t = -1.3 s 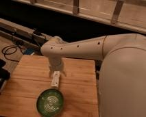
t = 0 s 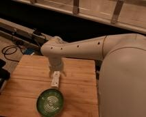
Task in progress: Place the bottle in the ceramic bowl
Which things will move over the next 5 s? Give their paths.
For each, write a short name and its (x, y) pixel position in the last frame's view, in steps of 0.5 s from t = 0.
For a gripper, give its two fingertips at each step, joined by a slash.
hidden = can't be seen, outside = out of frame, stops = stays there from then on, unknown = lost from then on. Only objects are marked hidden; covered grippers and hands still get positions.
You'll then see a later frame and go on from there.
small white bottle: (56, 80) (56, 80) (56, 80) (56, 80) (56, 80) (56, 80) (56, 80) (55, 80) (55, 80) (58, 80) (59, 78)
robot's right gripper: (51, 77)/(65, 75) (51, 77)/(65, 75) (51, 76)/(65, 74) (50, 74)/(62, 71) (50, 74)/(62, 71) (53, 79)/(65, 77) (52, 80)/(65, 78) (51, 80)/(63, 78) (49, 81)/(61, 78) (55, 82)/(63, 81) (57, 80)/(58, 80)

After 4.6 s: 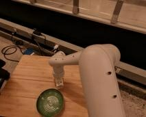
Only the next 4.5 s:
small white bottle: (59, 80) (59, 78) (63, 78) (63, 83) (62, 86) (58, 90) (55, 93) (54, 94) (55, 94) (54, 99)
robot's right gripper: (55, 82)/(62, 81) (57, 79)/(58, 79) (62, 78)/(63, 77) (63, 85)/(64, 85) (62, 86)/(63, 85) (58, 91)/(59, 90) (54, 94)/(55, 93) (51, 97)/(56, 93) (46, 99)/(60, 90) (45, 100)/(61, 90)

